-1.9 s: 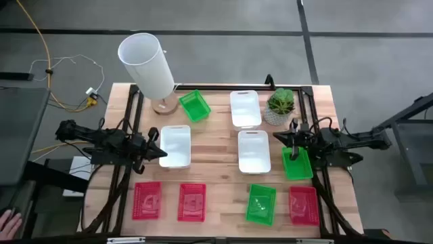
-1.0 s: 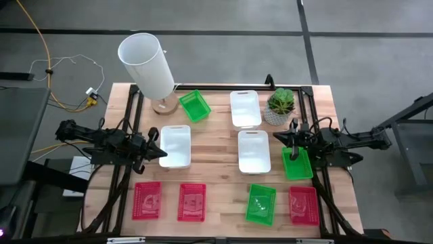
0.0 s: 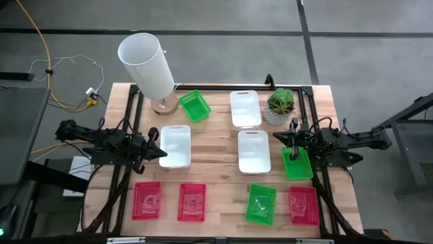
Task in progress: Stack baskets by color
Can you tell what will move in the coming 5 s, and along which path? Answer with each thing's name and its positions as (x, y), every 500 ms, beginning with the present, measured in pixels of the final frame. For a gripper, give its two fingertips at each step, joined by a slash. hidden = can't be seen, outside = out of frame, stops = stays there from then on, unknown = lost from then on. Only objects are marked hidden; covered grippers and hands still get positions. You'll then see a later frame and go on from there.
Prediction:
green plastic basket: (296, 162) (296, 162) (296, 162) (296, 162) (296, 162) (296, 162) (296, 162) (297, 162) (298, 162) (297, 157) (285, 134)
robot's left gripper: (167, 155)/(167, 155) (167, 155)/(167, 155) (167, 155)/(167, 155) (167, 155)/(167, 155) (166, 150)/(166, 150) (166, 143)/(166, 143) (166, 143)/(166, 143) (166, 143)/(166, 143) (166, 144)/(166, 144) (165, 138)/(165, 138) (181, 136)/(181, 136)
robot's right gripper: (272, 134)/(272, 134) (272, 134)/(272, 134) (272, 134)/(272, 134) (273, 134)/(273, 134) (281, 132)/(281, 132) (267, 133)/(268, 130) (284, 162)/(289, 157) (282, 159)/(288, 155) (282, 159)/(287, 155) (283, 153)/(283, 153) (278, 136)/(278, 136)

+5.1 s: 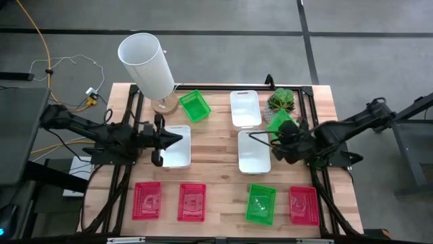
green plastic basket: (282, 129) (264, 166) (259, 195) (262, 206) (265, 210) (262, 202) stops
robot's left gripper: (183, 138)/(183, 138) (185, 149)/(185, 149) (185, 152)/(185, 152) (186, 162)/(186, 162) (189, 164)/(189, 164) stops
robot's right gripper: (273, 133)/(273, 133) (256, 174)/(256, 174) (268, 220)/(268, 220) (265, 216)/(265, 216) (275, 224)/(275, 224) (272, 214)/(272, 214) (268, 214)/(268, 214) stops

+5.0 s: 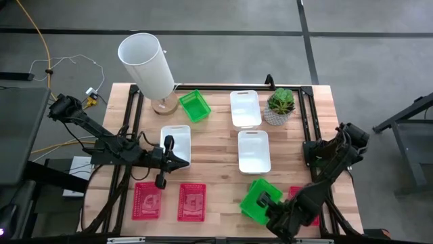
green plastic basket: (260, 201) (260, 202) (259, 202) (258, 202) (256, 201) (252, 197) stops
robot's right gripper: (267, 216)/(266, 216) (268, 216)/(262, 211) (273, 212)/(268, 207) (278, 208)/(278, 208) (267, 204)/(267, 204) (265, 205)/(265, 205) (260, 203)/(260, 203) (254, 199)/(254, 199) (253, 166)/(253, 166) (253, 159)/(253, 159) (245, 162)/(245, 162)

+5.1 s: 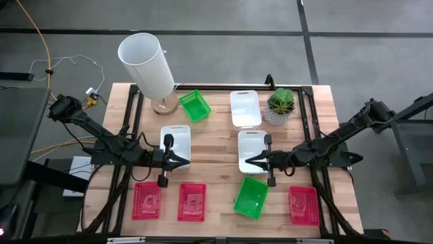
robot's left gripper: (190, 162)/(190, 162) (191, 161)/(191, 161) (191, 161)/(191, 161) (191, 161)/(191, 161) (191, 161)/(191, 161) (191, 159)/(191, 159) (207, 124)/(210, 129) (204, 114)/(208, 120) (201, 115)/(205, 120) (202, 118)/(203, 119) (203, 127)/(203, 127)

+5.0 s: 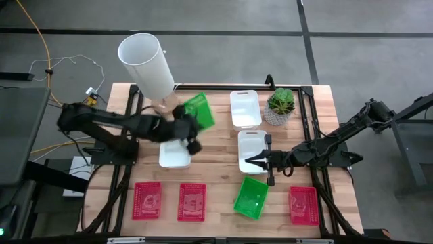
green plastic basket: (198, 113) (194, 146) (203, 153) (216, 167) (232, 179) (248, 192) (249, 197) (247, 200) stops
robot's left gripper: (203, 127)/(203, 127) (190, 167)/(190, 167) (197, 169)/(197, 169) (214, 191)/(214, 191) (238, 213)/(238, 213) (243, 209)/(243, 209) (239, 214)/(239, 214) (239, 214)/(239, 214) (238, 206)/(234, 214) (213, 175)/(213, 186) (187, 157)/(187, 167)
robot's right gripper: (245, 161)/(245, 161) (245, 160)/(245, 160) (245, 161)/(245, 161) (247, 150)/(247, 150) (253, 149)/(253, 149) (254, 149)/(254, 149) (254, 149)/(254, 149) (253, 149)/(253, 149) (253, 150)/(253, 150) (253, 151)/(253, 151) (252, 153)/(252, 153)

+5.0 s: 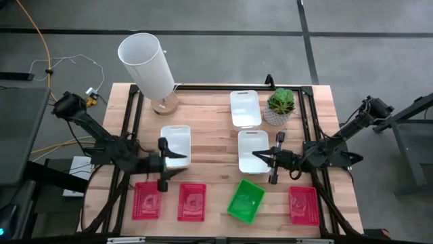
pink plastic basket: (192, 202) (192, 202) (192, 202) (192, 202) (192, 202) (192, 202) (191, 203) (188, 205) (185, 208) (179, 207) (161, 208)
robot's left gripper: (187, 157)/(187, 167) (181, 153)/(181, 164) (181, 154)/(181, 164) (182, 154)/(182, 165) (193, 190)/(190, 200) (188, 198)/(188, 208) (179, 194)/(182, 201) (179, 196)/(182, 202) (180, 196)/(182, 200) (177, 191)/(177, 192) (155, 194)/(155, 194)

